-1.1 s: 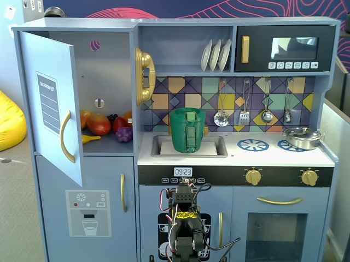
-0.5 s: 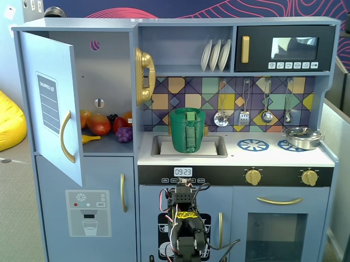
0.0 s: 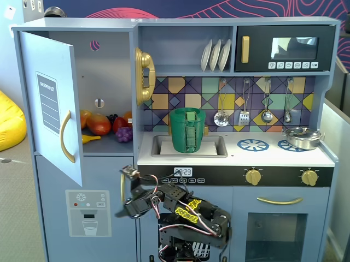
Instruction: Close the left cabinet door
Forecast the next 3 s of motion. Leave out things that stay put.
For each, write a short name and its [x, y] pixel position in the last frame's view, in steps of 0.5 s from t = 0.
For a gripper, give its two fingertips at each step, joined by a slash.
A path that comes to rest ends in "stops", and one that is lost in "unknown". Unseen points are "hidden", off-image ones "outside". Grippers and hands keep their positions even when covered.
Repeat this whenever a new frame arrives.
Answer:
blue door with shopping list: [54, 104] [54, 104] [54, 104] [55, 104] [75, 96] [78, 93] [78, 93]
black robot gripper: [120, 206]/[115, 215] [84, 204]/[81, 213] [49, 202]/[48, 211] [41, 179]/[38, 187] [85, 146]/[80, 153] [125, 153]/[121, 160] [175, 188]/[175, 198]

